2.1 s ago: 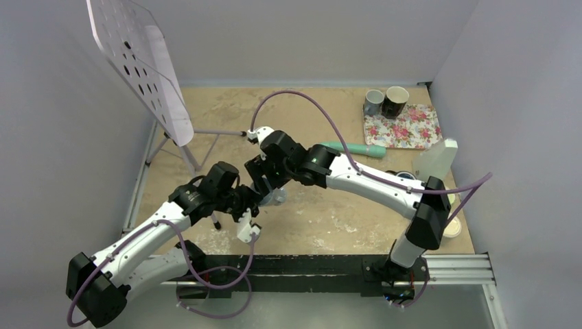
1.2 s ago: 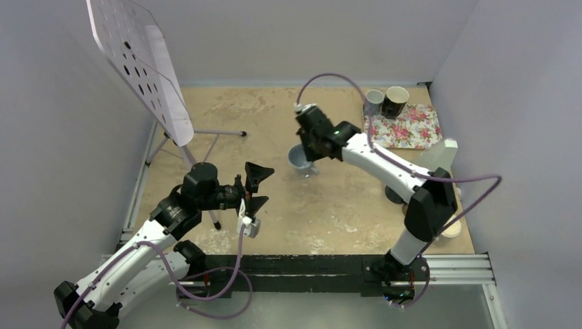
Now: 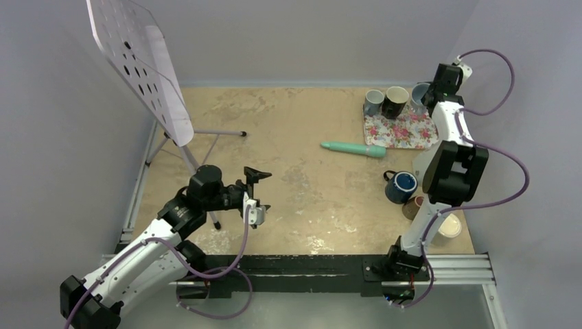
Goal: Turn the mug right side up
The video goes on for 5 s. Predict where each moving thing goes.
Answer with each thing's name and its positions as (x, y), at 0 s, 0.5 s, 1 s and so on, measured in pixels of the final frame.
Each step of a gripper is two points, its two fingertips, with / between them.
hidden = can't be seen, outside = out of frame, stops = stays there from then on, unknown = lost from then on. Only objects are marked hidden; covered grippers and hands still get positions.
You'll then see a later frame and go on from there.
dark blue mug: (400, 187) (400, 187) (400, 187) (400, 187) (400, 187) (400, 187) (400, 187) (400, 187) (400, 189) (385, 184) (341, 156)
robot's left gripper: (271, 175)/(270, 205) (272, 173)/(272, 203) (273, 175)/(272, 204) (272, 175)/(272, 205) (273, 175)/(273, 204) (273, 175)/(273, 204) (273, 177)/(273, 207) (273, 184)/(272, 215) (272, 185)/(272, 215) (271, 183)/(273, 214) (275, 174)/(285, 201)
robot's right gripper: (432, 101)/(434, 102) (438, 99)/(440, 101) (430, 98)/(432, 100) (432, 108)/(434, 110) (424, 107)/(427, 110) (428, 91)/(446, 104) (403, 110)/(430, 115) (379, 153)/(402, 140) (385, 181)/(401, 170) (388, 180)/(390, 179) (336, 139)/(337, 137)

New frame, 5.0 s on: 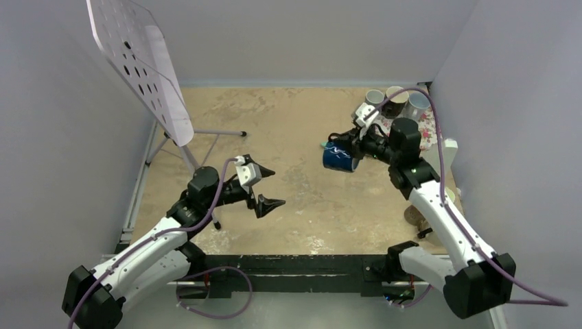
dark blue mug: (340, 155) (306, 161) (285, 169) (269, 187) (263, 193) (263, 193) (291, 170) (376, 120) (382, 121) (380, 125) (379, 125)
robot's left gripper: (275, 173)/(285, 200) (286, 161)/(292, 193) (290, 174)/(291, 178) (269, 196)/(269, 200) (258, 197)/(256, 199) (258, 197)/(255, 200) (273, 177)/(261, 196) (272, 176)/(264, 198) (271, 181)/(263, 204) stops
robot's right gripper: (335, 139)/(336, 137) (302, 145)/(303, 143) (280, 145)/(281, 142) (281, 138)/(298, 113) (250, 188)/(268, 170) (263, 185)/(271, 178) (302, 164)/(303, 164) (388, 121)/(389, 121) (392, 125)/(393, 125) (388, 124)/(394, 125) (384, 110)/(398, 112)

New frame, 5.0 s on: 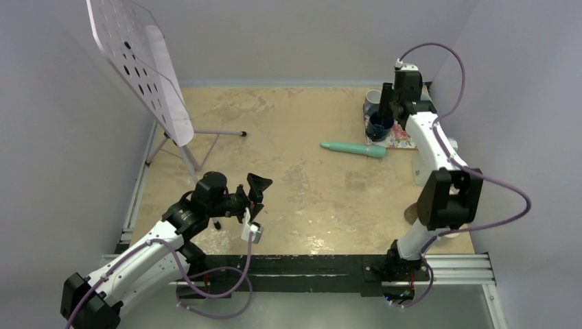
brown patterned mug: (417, 214) (417, 214) (417, 214) (414, 210) (402, 195) (399, 190) (397, 189) (394, 187) (391, 183) (368, 161) (340, 147)
robot's left gripper: (272, 182)/(264, 205) (273, 184)/(265, 208) (271, 187)/(266, 211) (271, 185)/(267, 209) (271, 184)/(267, 208) (270, 184)/(267, 207) (270, 183)/(266, 207) (270, 183)/(266, 207) (269, 183)/(267, 208) (270, 180)/(281, 206) (282, 154)/(293, 175)
robot's right gripper: (385, 110)/(398, 112) (392, 150)/(417, 163) (419, 175)/(433, 200) (417, 189)/(427, 214) (390, 178)/(405, 198) (378, 173)/(395, 188) (385, 188)/(399, 202) (389, 190)/(397, 199) (389, 191)/(390, 191) (364, 172)/(365, 172) (331, 161)/(332, 160)

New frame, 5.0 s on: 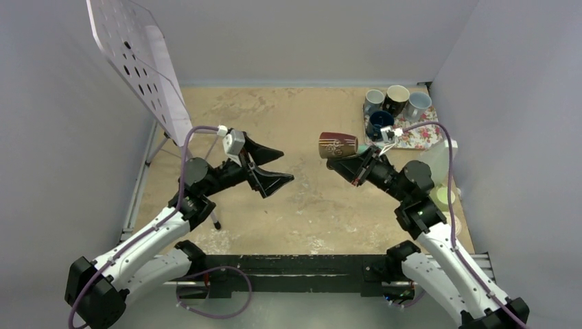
brown patterned mug: (337, 146) (303, 150) (288, 149) (272, 146) (259, 188) (255, 194) (254, 194) (309, 163) (387, 121) (409, 124) (402, 128)
robot's left gripper: (284, 153)/(293, 175) (289, 153)/(294, 178) (289, 157)/(289, 160) (277, 154)/(278, 156) (254, 197)/(253, 199) (249, 196)/(248, 197) (252, 196)/(250, 197) (271, 176)/(262, 194) (271, 177)/(266, 201) stops
robot's right gripper: (328, 162)/(328, 162) (296, 167)/(296, 166) (283, 167)/(283, 167) (287, 179)/(296, 171) (267, 163)/(293, 153) (252, 186)/(272, 174) (262, 186)/(264, 185) (304, 167)/(307, 166) (409, 119)/(411, 120) (412, 130)/(415, 131) (406, 133)/(408, 135)

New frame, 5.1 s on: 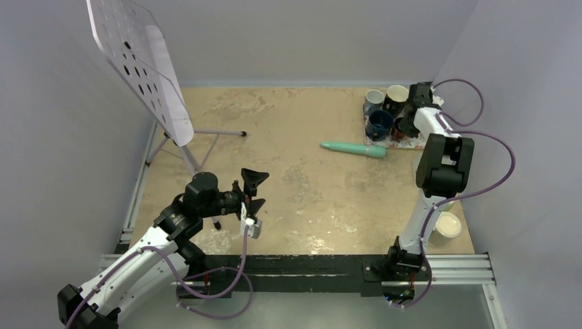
light green mug: (439, 202) hidden (439, 202) (439, 202) (420, 199) (383, 194) (359, 191) (356, 190) (344, 177) (321, 162) (301, 158)
robot's left gripper: (269, 175)/(265, 199) (269, 175)/(266, 200) (270, 177)/(266, 202) (270, 180)/(266, 205) (270, 180)/(266, 205) (271, 178)/(267, 203) (269, 178)/(267, 203) (268, 179)/(266, 203) (267, 179)/(269, 207) (281, 169)/(289, 197) (287, 157)/(294, 183)
robot's right gripper: (406, 133)/(408, 135) (407, 122)/(417, 128) (413, 143)/(436, 160) (449, 170)/(463, 196) (442, 181)/(451, 199) (380, 172)/(392, 183) (347, 164)/(368, 171) (350, 179)/(361, 180) (345, 166)/(347, 166) (300, 138)/(302, 137) (292, 131)/(294, 130)

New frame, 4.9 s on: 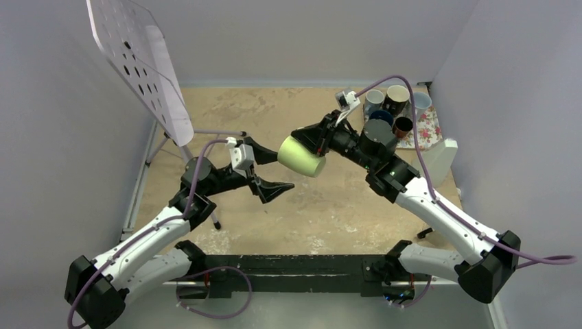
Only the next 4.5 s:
light green mug: (302, 156) (298, 170) (277, 180) (272, 185) (311, 164) (380, 127) (428, 109) (442, 108) (453, 109) (438, 119)
robot's left gripper: (286, 156)/(294, 184) (292, 180)/(292, 183) (271, 188)/(270, 191) (262, 191)/(261, 192) (267, 188)/(261, 196) (272, 160)/(271, 181) (269, 168)/(268, 191) (270, 173)/(268, 197) stops
robot's right gripper: (293, 132)/(295, 131) (283, 149)/(285, 145) (272, 140)/(298, 130) (261, 180)/(277, 169) (281, 179)/(282, 178) (368, 122)/(369, 123) (445, 114)/(446, 115) (452, 112)/(454, 113) (469, 116)/(470, 117) (448, 122)/(450, 123)

